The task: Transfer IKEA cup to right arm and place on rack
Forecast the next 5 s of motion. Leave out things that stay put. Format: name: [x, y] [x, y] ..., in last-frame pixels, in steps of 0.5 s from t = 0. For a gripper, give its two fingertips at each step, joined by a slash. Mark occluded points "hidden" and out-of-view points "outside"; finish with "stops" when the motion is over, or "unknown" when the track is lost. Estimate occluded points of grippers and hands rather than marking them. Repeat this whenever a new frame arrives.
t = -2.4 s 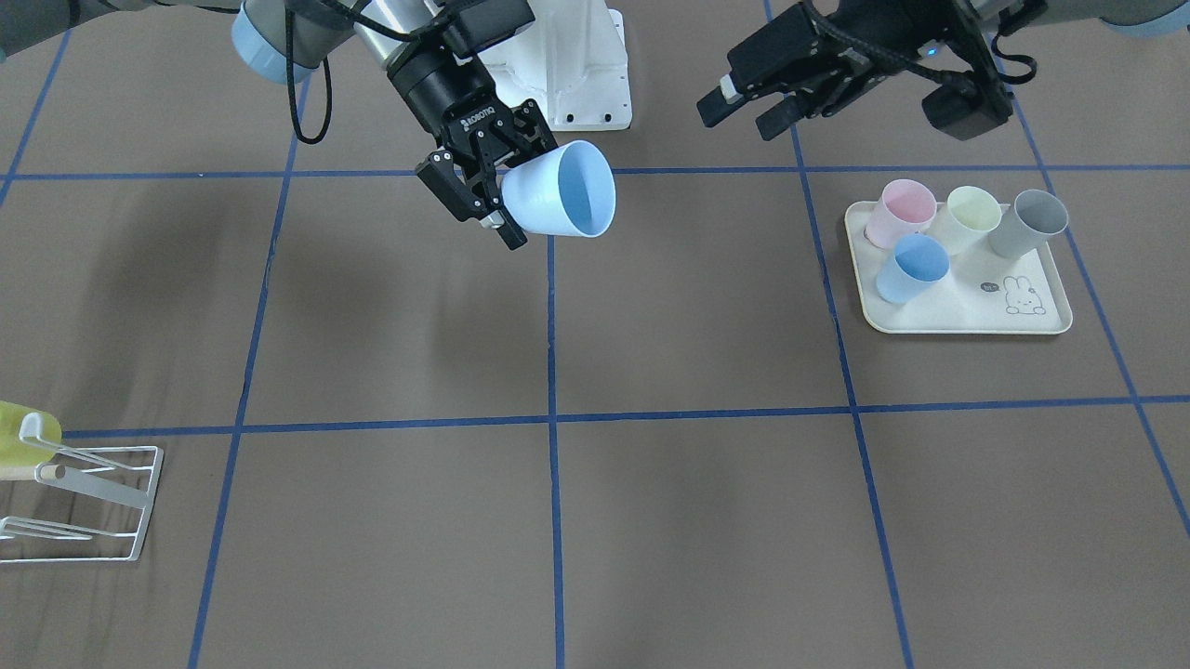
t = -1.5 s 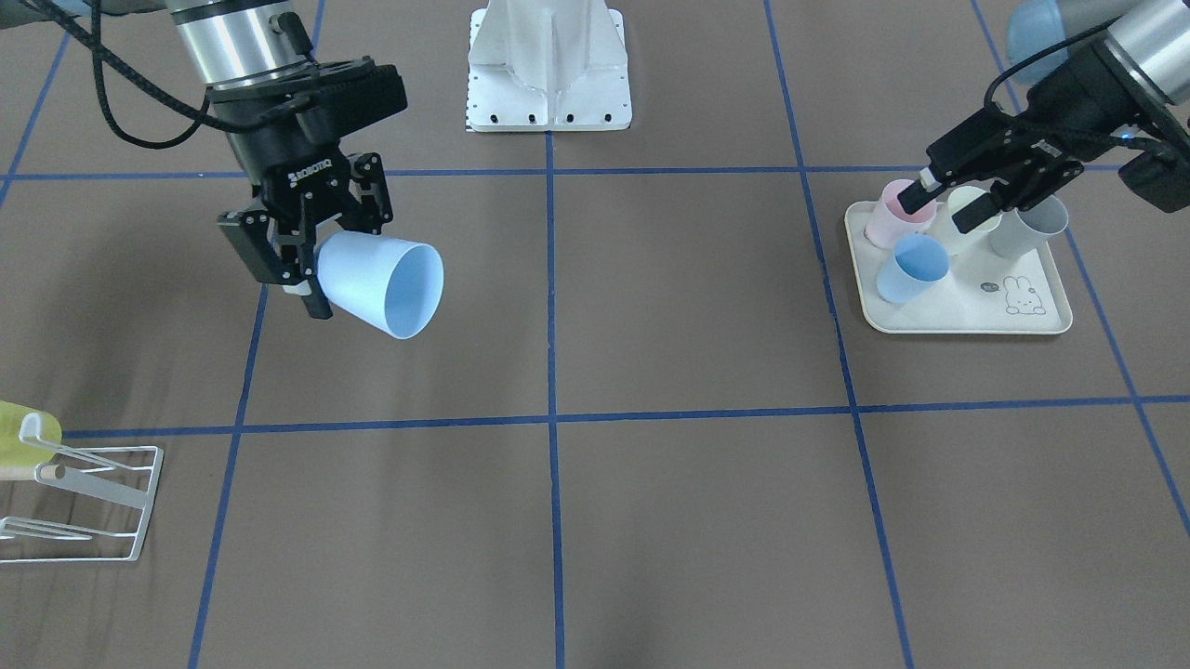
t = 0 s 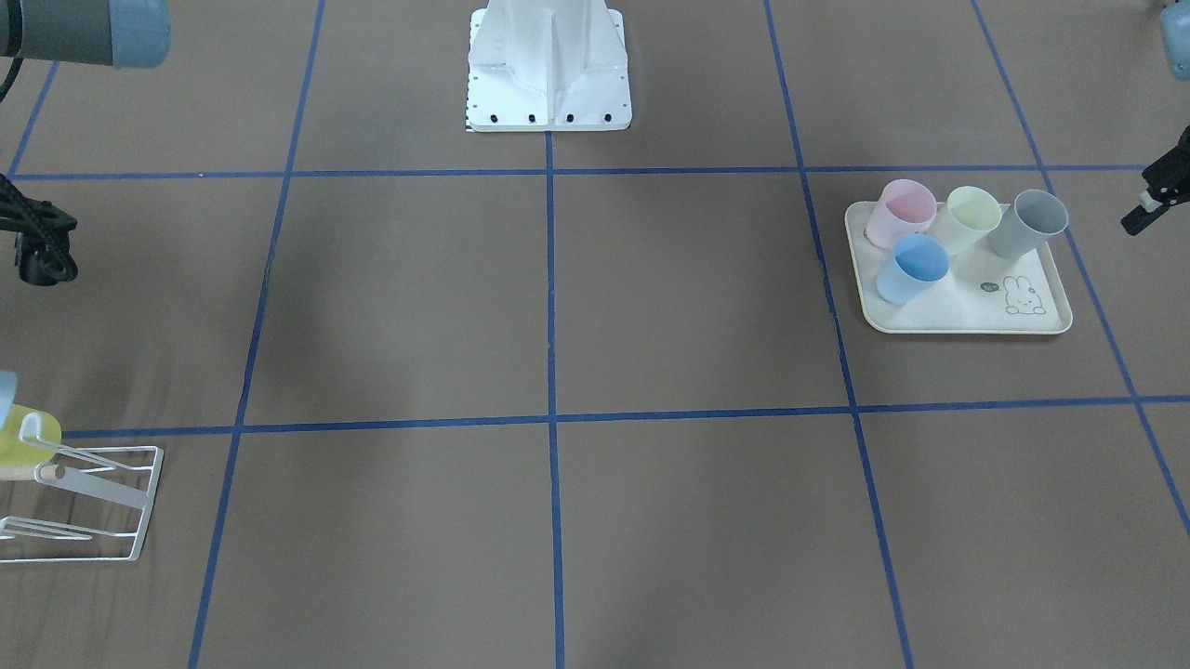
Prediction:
light blue cup: [0, 396] hidden hidden hidden hidden hidden hidden hidden [0, 515] stops

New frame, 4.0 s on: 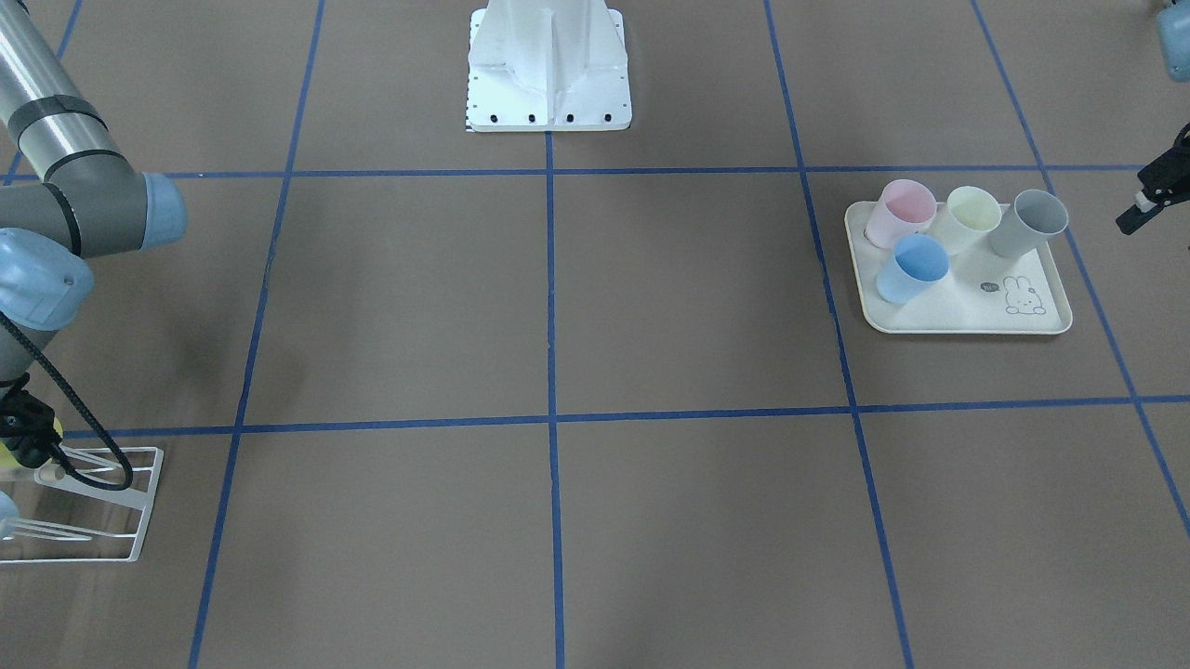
robot's left gripper: outside/[1124, 230] outside/[1123, 231] outside/[1126, 232] outside/[1133, 236] outside/[1130, 234] [1152, 263]/[1083, 238] [1060, 275]/[993, 257] [1015, 265]/[953, 252] [986, 263]/[930, 253] [959, 263]/[932, 258] [941, 262]/[940, 261]
robot's right gripper: outside outside outside outside [17, 443]/outside [130, 390]/[19, 444] [180, 356]/[74, 405] [201, 332]/[101, 380] stops

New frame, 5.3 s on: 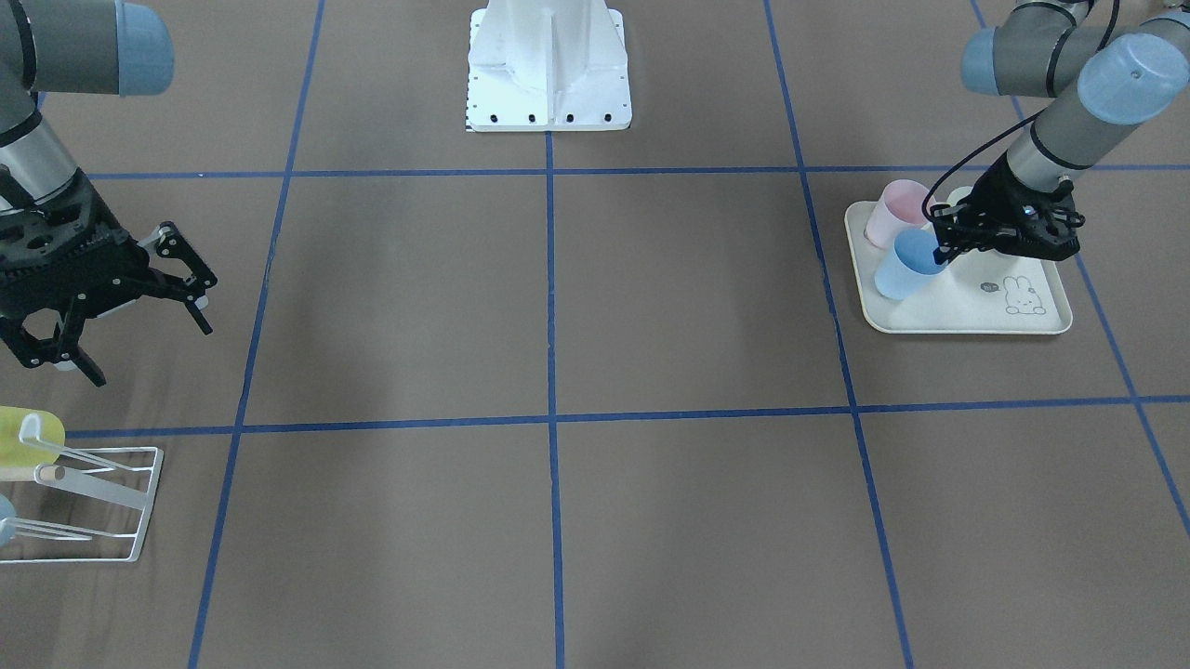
blue cup: [909, 262] [923, 256] [909, 244] [841, 217] [786, 187] [736, 156] [699, 141] [669, 132] [659, 130] [651, 127] [644, 124]
robot's left gripper: [941, 261]/[940, 260] [962, 257]/[961, 257] [954, 238]/[953, 238] [887, 215]/[886, 215] [810, 159]/[809, 159] [769, 133]/[768, 134] [730, 123]/[730, 123] [708, 117]/[706, 117] [697, 117]/[696, 117] [686, 116]/[685, 116] [678, 114]/[677, 114]
robot's right gripper: [205, 331]/[108, 378] [227, 328]/[130, 379] [314, 314]/[224, 375] [415, 298]/[345, 359] [510, 267]/[451, 329] [580, 217]/[530, 274] [624, 173]/[580, 227] [644, 152]/[603, 204] [646, 147]/[609, 195] stops

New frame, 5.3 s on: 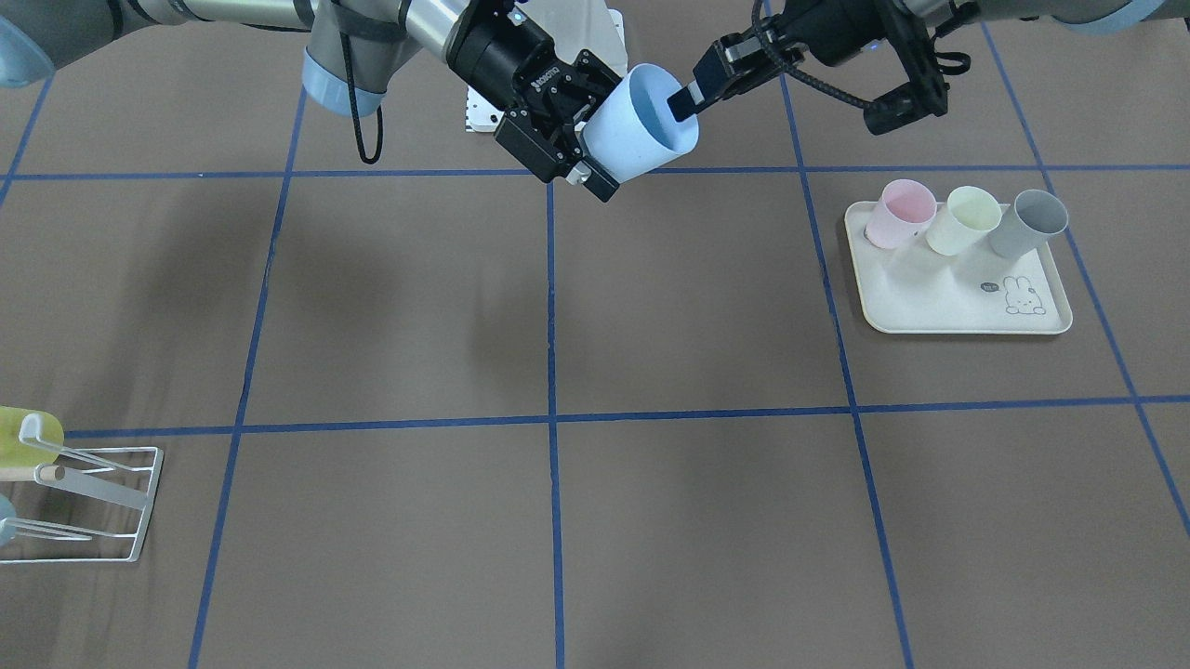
blue cup: [640, 123] [635, 123] [629, 125] [618, 133] [590, 166] [532, 243] [408, 308] [257, 368] [105, 428] hidden hidden
robot's left gripper: [675, 112]/[674, 112] [670, 114]/[669, 114] [656, 110]/[650, 111] [696, 100]/[641, 105] [736, 123]/[683, 128] [826, 187]/[775, 182] [943, 249]/[890, 238] [1066, 283]/[1000, 266] [1088, 268]/[1021, 250] [1089, 251]/[1024, 234] [1089, 250]/[1023, 232]
robot's right gripper: [650, 148]/[614, 191] [649, 158]/[619, 192] [645, 164]/[616, 195] [638, 172]/[608, 202] [613, 187]/[580, 217] [550, 264]/[513, 292] [434, 336]/[391, 367] [260, 384]/[219, 420] [71, 439]/[44, 480] outside outside

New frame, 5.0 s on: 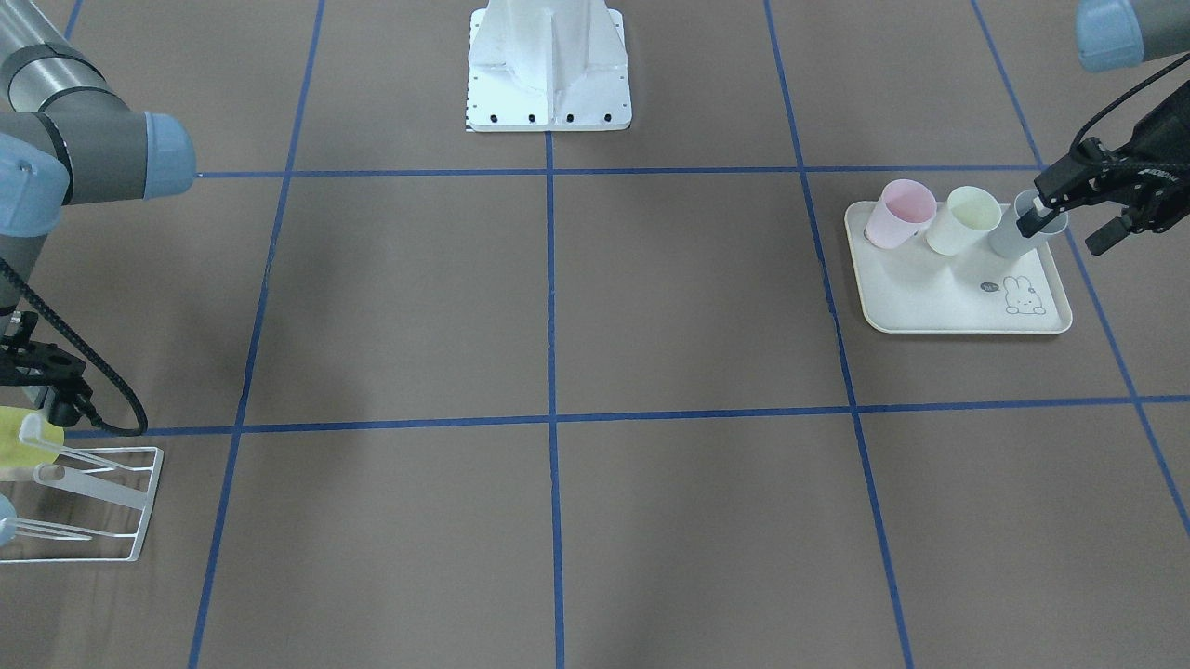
blue cup: hidden hidden hidden hidden [0, 534] [0, 536] [0, 538] [0, 541] [3, 542] [16, 545] [29, 547]

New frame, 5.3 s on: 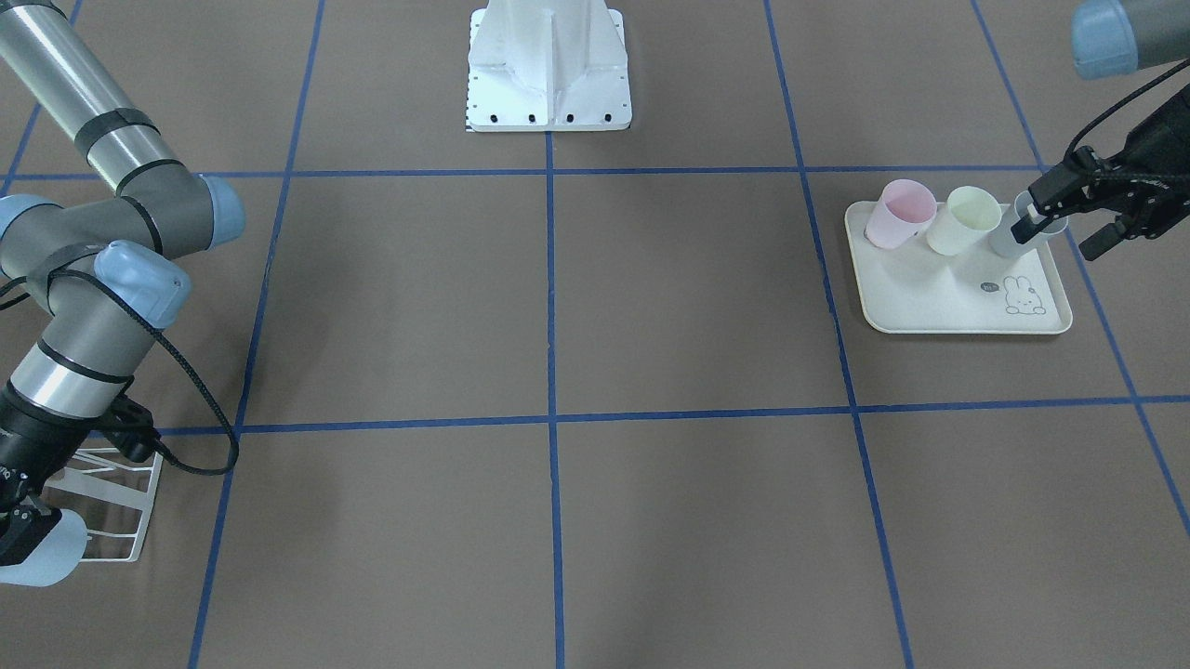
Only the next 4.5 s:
robot's left gripper: [1082, 255]/[1017, 238] [1082, 255]/[1017, 239] [1082, 255]/[1017, 238] [1087, 256]/[1021, 240] [1113, 266]/[1040, 253] [1130, 250]/[1056, 236] [1141, 233]/[1073, 221] [1123, 236]/[1060, 224] [1107, 231]/[1050, 219] [1067, 226]/[1059, 224]
robot's right gripper: outside outside outside [59, 450]/outside [175, 395]/[71, 437] [271, 334]/[184, 379] [309, 314]/[226, 356] [319, 309]/[238, 352] stops

